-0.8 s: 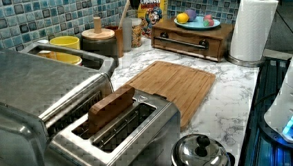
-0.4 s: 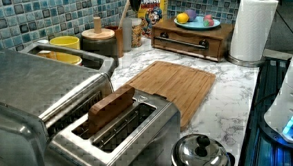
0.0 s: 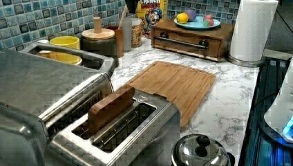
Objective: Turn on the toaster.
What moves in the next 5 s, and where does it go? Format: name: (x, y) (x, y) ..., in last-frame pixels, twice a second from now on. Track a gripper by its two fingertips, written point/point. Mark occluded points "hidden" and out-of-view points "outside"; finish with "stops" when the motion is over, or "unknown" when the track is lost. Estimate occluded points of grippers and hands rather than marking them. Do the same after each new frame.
brown toast slice: (112, 111) (112, 111) (112, 111) (112, 111) (112, 111) (112, 111) (112, 111) (112, 111) (111, 116) (110, 120) (108, 125)
black robot gripper: (131, 14)/(133, 13) (139, 40)/(141, 39) (152, 66)/(154, 65) (158, 76)/(160, 74) (155, 77)/(157, 76) (158, 84)/(159, 82) (156, 88)/(157, 86) (157, 96)/(159, 95) (160, 102)/(162, 100) (160, 108)/(161, 106) (156, 115)/(158, 113)

